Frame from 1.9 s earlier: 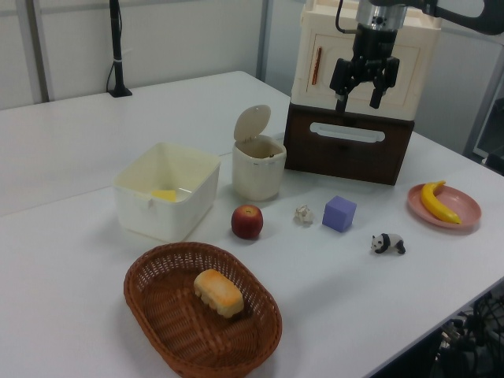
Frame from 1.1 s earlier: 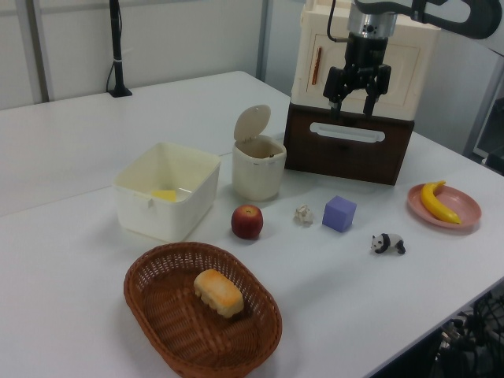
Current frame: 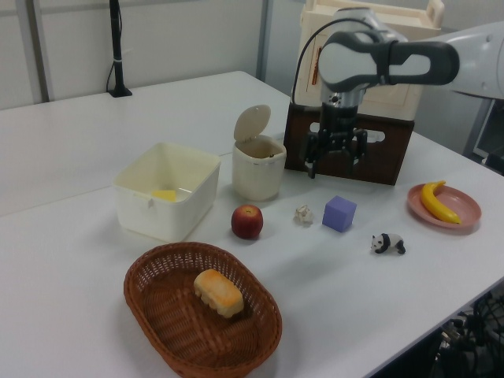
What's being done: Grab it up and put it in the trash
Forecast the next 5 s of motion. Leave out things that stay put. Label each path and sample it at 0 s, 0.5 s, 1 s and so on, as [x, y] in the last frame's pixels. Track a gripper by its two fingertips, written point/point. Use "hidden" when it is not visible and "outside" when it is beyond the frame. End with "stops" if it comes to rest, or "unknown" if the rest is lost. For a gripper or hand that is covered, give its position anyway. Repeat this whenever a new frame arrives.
crumpled white paper ball: [304, 214] [304, 214] [304, 214] [304, 214] [304, 214] [304, 214] [304, 214] [303, 215] [303, 214] [294, 197] [290, 162]
gripper: [348, 172]/[314, 176] [321, 172]/[290, 178] [309, 184]/[308, 205] [325, 178]/[332, 197] [318, 187]/[322, 206] [308, 193]/[307, 212] [303, 204]/[302, 223] [302, 209]/[302, 215] [303, 209]/[303, 214] [293, 196]/[292, 199] [287, 157]/[284, 160]

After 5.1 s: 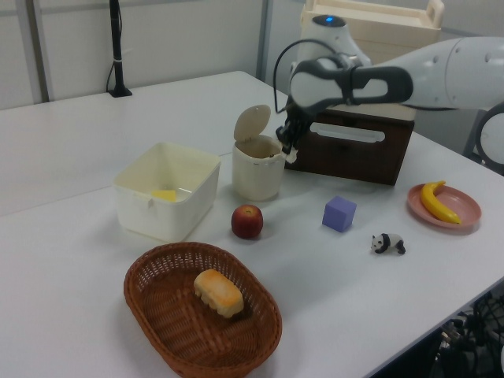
crumpled white paper ball: [289, 154] [293, 131] [286, 131] [279, 138] [267, 144] hidden hidden hidden hidden hidden hidden
gripper: [289, 150]/[286, 152] [297, 125]/[293, 127] [289, 125]/[285, 126] [284, 130]/[280, 131] [267, 141]/[262, 142] [267, 140]/[261, 141] [275, 134]/[250, 140] [300, 118]/[273, 125] [361, 109]/[331, 118] [377, 111]/[344, 119] [374, 112]/[342, 119]

